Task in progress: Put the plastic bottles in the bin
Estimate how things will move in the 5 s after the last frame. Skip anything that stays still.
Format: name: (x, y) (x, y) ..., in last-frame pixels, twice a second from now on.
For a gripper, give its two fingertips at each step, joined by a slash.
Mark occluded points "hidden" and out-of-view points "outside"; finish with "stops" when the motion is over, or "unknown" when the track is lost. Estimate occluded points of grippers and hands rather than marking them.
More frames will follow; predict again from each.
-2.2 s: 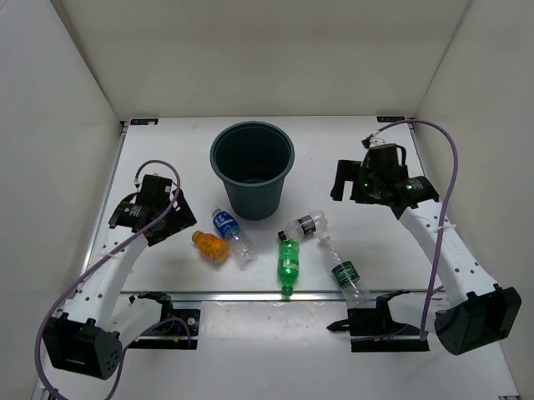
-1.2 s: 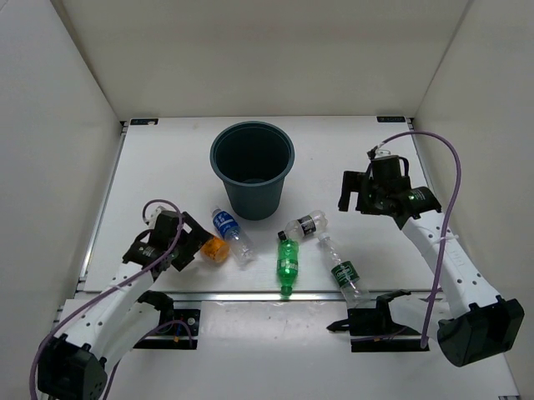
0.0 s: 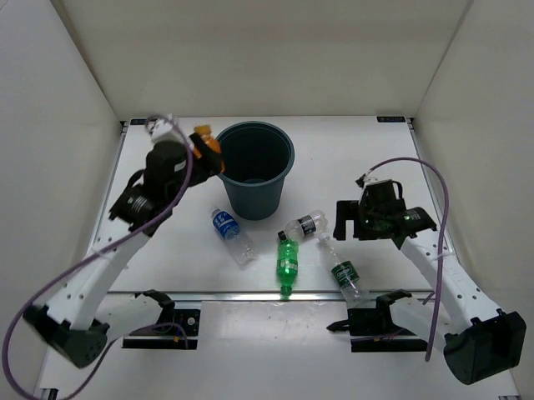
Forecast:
orange bottle: (209, 149) (249, 143) (251, 175) (249, 182) stops
clear bottle with green label: (344, 271) (344, 271) (346, 269) (355, 237) (307, 157) (257, 134) (249, 166) stops
clear bottle with blue label: (233, 236) (233, 236) (233, 236) (233, 236) (233, 236) (233, 236) (234, 236) (231, 236) (215, 226) (209, 163) (252, 133)
robot's left gripper: (198, 164)/(220, 155) (233, 142)/(261, 139) (200, 144)/(231, 140) (171, 214)/(197, 202) (187, 243)/(210, 230) (185, 251)/(207, 236) (199, 236)/(224, 225) (212, 235)/(236, 224) (210, 241)/(226, 233) (187, 140)/(207, 133) (238, 127)/(267, 125)
robot's right gripper: (334, 235)/(364, 234) (322, 252)/(349, 247) (324, 258)/(346, 255) (347, 234)/(359, 235) (292, 107)/(305, 101) (236, 116)/(251, 107) (269, 117)/(297, 101) (360, 173)/(391, 178) (364, 179)/(396, 185) (336, 204)/(364, 208) (325, 215)/(351, 225)

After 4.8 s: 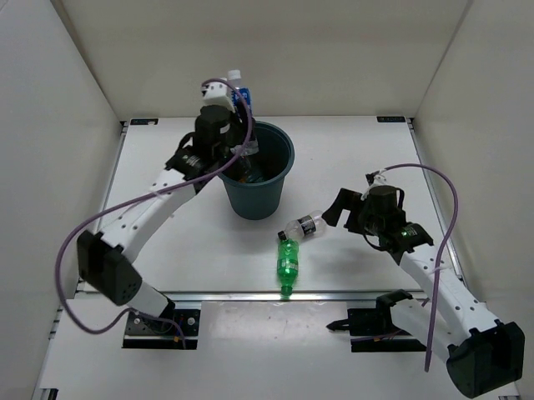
clear bottle with green label: (249, 169) (249, 168) (249, 166) (249, 165) (249, 165) (249, 165) (249, 165) (256, 158) stops
clear bottle with blue label: (244, 114) (266, 167) (267, 169) (267, 170) (267, 170) (267, 170) (266, 171) (265, 177) stops
small clear bottle with black label: (304, 226) (304, 226) (303, 226) (306, 218) (318, 190) (301, 167) (258, 149) (246, 172) stops
green bottle: (288, 267) (288, 267) (288, 267) (288, 268) (288, 269) (289, 269) (289, 269) (289, 269) (289, 269) (278, 251) (252, 145)
robot's left gripper: (231, 122)/(253, 119) (230, 118)/(262, 116) (166, 212)/(194, 203) (175, 226)/(201, 216) (176, 227)/(202, 217) (179, 223)/(205, 213) (181, 230)/(206, 221) (222, 239)/(248, 241) (269, 254)/(294, 264) (277, 258)/(295, 267) (250, 128)/(274, 129)
robot's right gripper: (324, 214)/(350, 221) (316, 217)/(342, 229) (303, 213)/(328, 227) (306, 212)/(323, 223) (322, 187)/(338, 199) (334, 123)/(356, 130) (256, 123)/(278, 121) (290, 132)/(323, 131) (377, 191)/(408, 206) (381, 211)/(412, 226) (377, 213)/(408, 227)

